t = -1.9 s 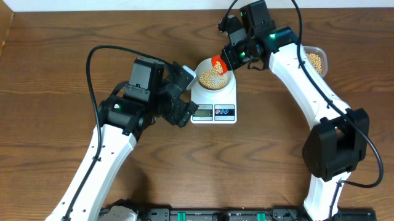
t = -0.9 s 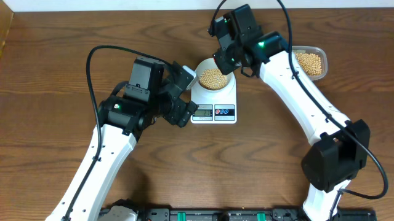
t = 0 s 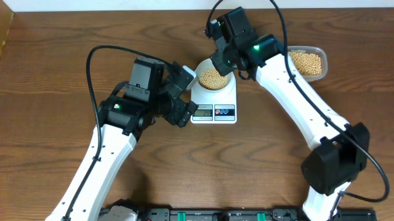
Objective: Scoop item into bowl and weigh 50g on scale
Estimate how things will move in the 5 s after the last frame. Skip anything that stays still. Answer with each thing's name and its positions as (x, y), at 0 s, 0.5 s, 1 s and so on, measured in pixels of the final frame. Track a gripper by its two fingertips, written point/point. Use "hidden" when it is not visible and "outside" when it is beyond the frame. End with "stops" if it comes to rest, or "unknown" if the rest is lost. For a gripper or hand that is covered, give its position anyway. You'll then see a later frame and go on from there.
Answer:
red measuring scoop: hidden hidden hidden (310, 65) (310, 66) (309, 68) (305, 66) (303, 66) stops
robot's right gripper: (221, 56)/(221, 56) (251, 36)/(251, 36) (313, 34)/(313, 34) (317, 46)/(317, 46) (306, 51)/(306, 51) (307, 58)/(307, 58) (305, 59)/(305, 59) (306, 63)/(306, 63) (309, 63)/(309, 63) (312, 64)/(312, 64) (310, 66)/(310, 66)

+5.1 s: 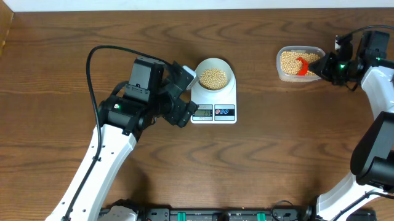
red measuring scoop: (301, 66) (301, 66) (300, 65) (303, 66) (303, 66) (303, 66) (299, 65) (298, 65) (301, 64) (305, 63) (309, 61)
robot's right gripper: (310, 66)/(310, 66) (311, 65)/(311, 65) (310, 65)/(310, 65) (314, 67)/(314, 67) (314, 68)/(314, 68) (314, 67)/(314, 67) (309, 66)/(309, 66) (309, 65)/(309, 65) (313, 64)/(313, 64) (318, 63)/(318, 63) (324, 63)/(324, 63)

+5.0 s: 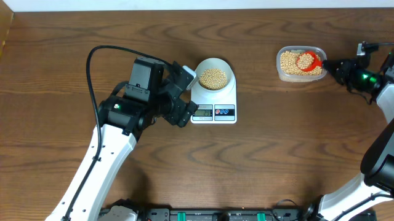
red measuring scoop: (309, 61) (311, 60) (312, 55) (305, 50) (292, 45) (255, 45) (232, 51) (218, 55) (219, 54) (219, 57) (219, 57)
robot's right gripper: (324, 63)/(324, 63) (328, 62)/(328, 62) (329, 57)/(329, 57) (330, 54)/(330, 54) (309, 47)/(309, 47) (272, 45)/(272, 45) (248, 50)/(248, 50) (235, 53)/(235, 53) (235, 52)/(235, 52) (234, 56)/(234, 56) (234, 56)/(234, 56)

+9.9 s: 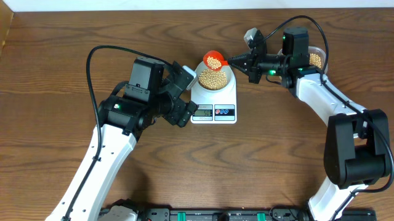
red measuring scoop: (215, 61) (215, 60) (213, 51) (220, 36) (237, 26) (256, 21) (276, 19) (294, 20) (311, 26) (311, 33) (311, 33)
robot's right gripper: (229, 61)/(229, 61) (229, 61)/(229, 61) (228, 52)/(228, 52) (235, 36)/(235, 36) (252, 28)/(252, 28) (273, 24)/(273, 24) (294, 24)/(294, 24) (312, 24)/(312, 24) (330, 31)/(330, 31) (330, 38)/(330, 38) (331, 36)/(331, 36)

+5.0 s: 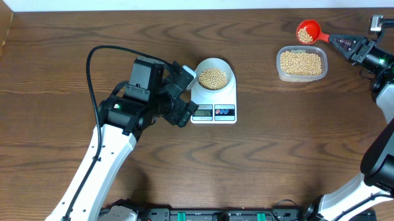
red measuring scoop: (311, 33) (320, 25) (328, 20) (331, 23) (329, 34) (322, 42) (320, 52) (320, 59) hidden hidden hidden
robot's right gripper: (331, 36)/(331, 36) (340, 29)/(340, 29) (346, 25)/(346, 25) (346, 29)/(346, 29) (344, 37)/(344, 37) (333, 45)/(333, 45) (333, 52)/(333, 52) (328, 58)/(328, 58) (326, 58)/(326, 58) (320, 54)/(320, 54) (311, 52)/(311, 52)

